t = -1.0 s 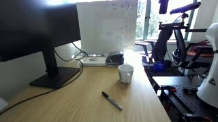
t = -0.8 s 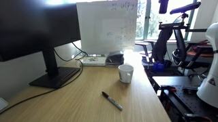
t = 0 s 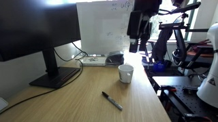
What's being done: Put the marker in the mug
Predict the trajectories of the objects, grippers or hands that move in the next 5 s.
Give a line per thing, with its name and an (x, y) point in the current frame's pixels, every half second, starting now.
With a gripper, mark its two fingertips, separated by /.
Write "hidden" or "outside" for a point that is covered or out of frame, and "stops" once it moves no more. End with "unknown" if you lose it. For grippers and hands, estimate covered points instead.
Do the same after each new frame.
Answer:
black-capped grey marker: (112, 101) (112, 101) (111, 101) (110, 101) (109, 101) (106, 82) (108, 65) hidden hidden hidden hidden
gripper: (141, 50)/(133, 51) (126, 78)/(113, 84) (116, 88)/(103, 95) (108, 95)/(100, 99) (104, 96)/(102, 97) (103, 76)/(101, 77) (107, 56)/(104, 57) (118, 46)/(116, 47) (125, 49)/(123, 49) (124, 58)/(121, 58) (129, 54)/(119, 57)

